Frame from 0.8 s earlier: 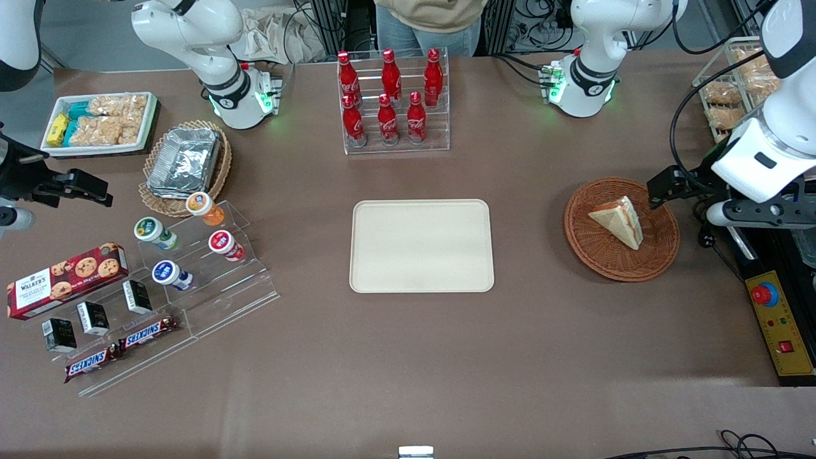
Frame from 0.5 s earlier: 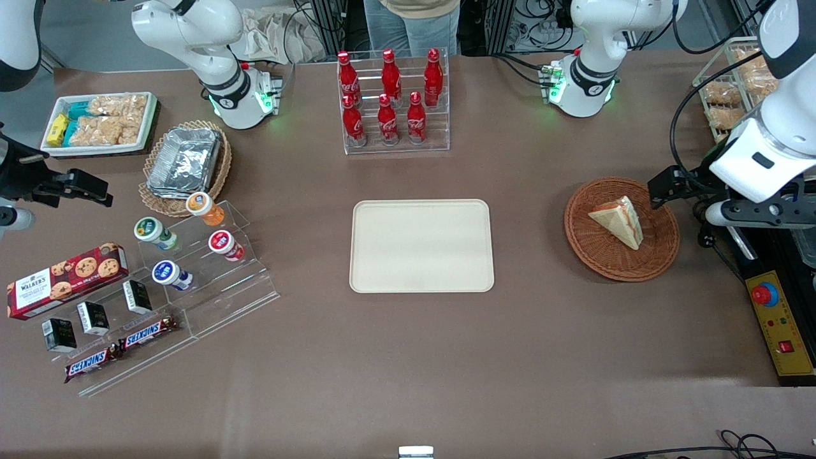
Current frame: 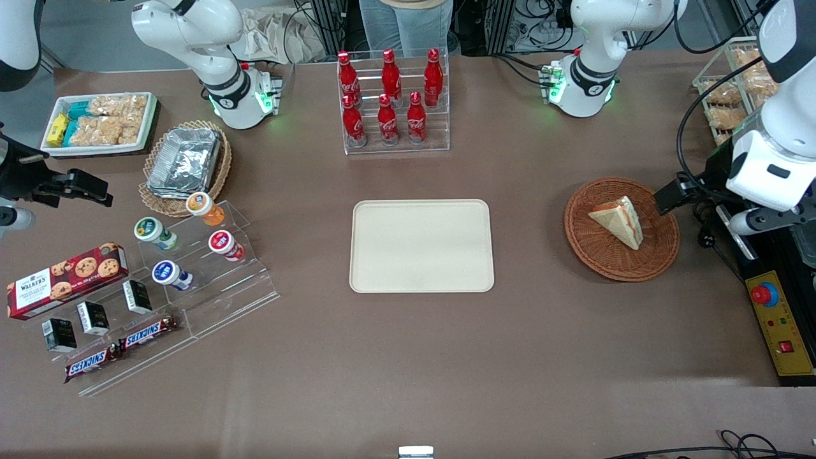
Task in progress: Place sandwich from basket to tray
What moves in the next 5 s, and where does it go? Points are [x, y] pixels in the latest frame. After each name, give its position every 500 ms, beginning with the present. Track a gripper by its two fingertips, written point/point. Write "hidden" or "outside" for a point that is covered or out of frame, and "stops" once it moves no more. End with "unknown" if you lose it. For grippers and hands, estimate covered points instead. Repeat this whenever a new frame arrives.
triangular sandwich: [618, 222] [618, 222] [618, 222] [618, 222] [618, 222] [618, 222] [628, 227] [584, 232] [536, 237] [487, 243] [476, 250]
right gripper: [660, 212]/[657, 198] [680, 186]/[675, 180] [661, 197]/[655, 191] [639, 210]/[632, 204] [621, 228]/[613, 221] [615, 236]/[607, 228] [629, 233]/[620, 226] [588, 238]/[576, 232] [542, 242]/[527, 239] [496, 247]/[479, 247] [486, 255]/[467, 255]

